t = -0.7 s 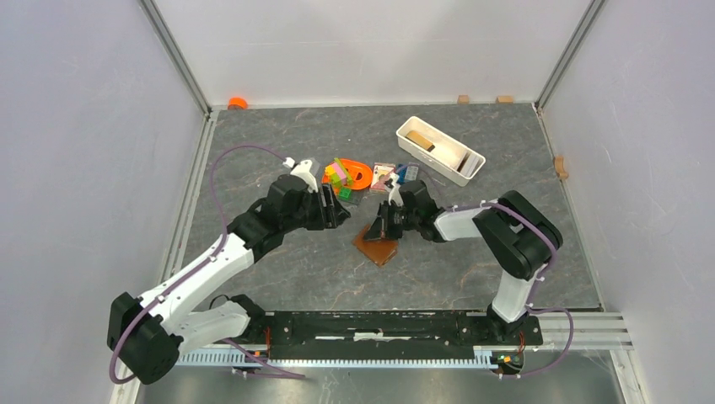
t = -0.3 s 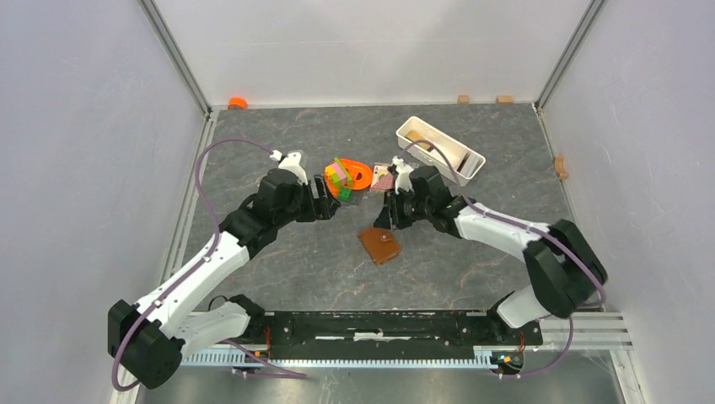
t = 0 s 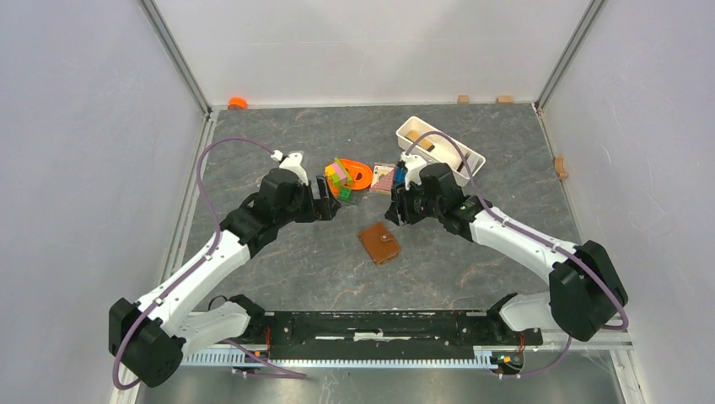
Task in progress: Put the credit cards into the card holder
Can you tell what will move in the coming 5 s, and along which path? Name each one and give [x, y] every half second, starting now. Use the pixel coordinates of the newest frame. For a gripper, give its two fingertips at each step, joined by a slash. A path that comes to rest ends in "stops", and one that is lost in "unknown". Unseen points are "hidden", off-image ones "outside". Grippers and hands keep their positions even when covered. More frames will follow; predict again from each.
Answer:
robot's left gripper: [312, 205]/[339, 204] [324, 216]/[347, 216] [327, 219]/[350, 219] [327, 219]/[350, 219] [328, 220]/[350, 219] [331, 223]/[352, 223] [343, 241]/[358, 236] [355, 237]/[364, 233] [354, 237]/[363, 234] [355, 249]/[366, 246] [357, 247]/[364, 245]
robot's right gripper: [386, 216]/[396, 211] [386, 234]/[390, 230] [379, 238]/[384, 233] [381, 239]/[383, 236] [381, 236]/[381, 236] [380, 238]/[380, 238] [378, 239]/[378, 239] stops

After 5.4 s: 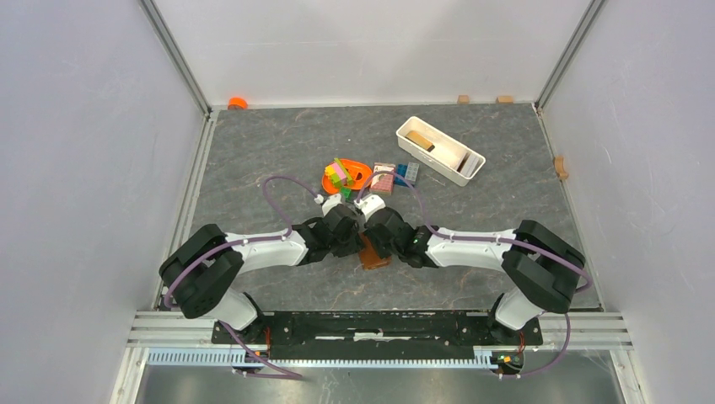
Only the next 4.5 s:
brown leather card holder: [374, 250] [374, 250] [375, 250] [375, 250] [375, 250] [375, 250] [375, 250] [375, 250] [384, 246] [394, 240]
robot's left gripper: [358, 247]/[364, 245] [358, 247]/[364, 245] [358, 246]/[364, 244] [359, 246]/[365, 244] [361, 245]/[366, 243] [359, 246]/[365, 244] [348, 241]/[356, 239] [324, 203]/[332, 201] [300, 202]/[322, 198] [264, 197]/[295, 192]
robot's right gripper: [376, 244]/[376, 244] [375, 244]/[375, 244] [370, 246]/[370, 246] [374, 246]/[374, 246] [376, 250]/[376, 250] [376, 251]/[376, 251] [376, 251]/[376, 251] [373, 251]/[373, 251] [383, 239]/[383, 239] [412, 208]/[426, 203]

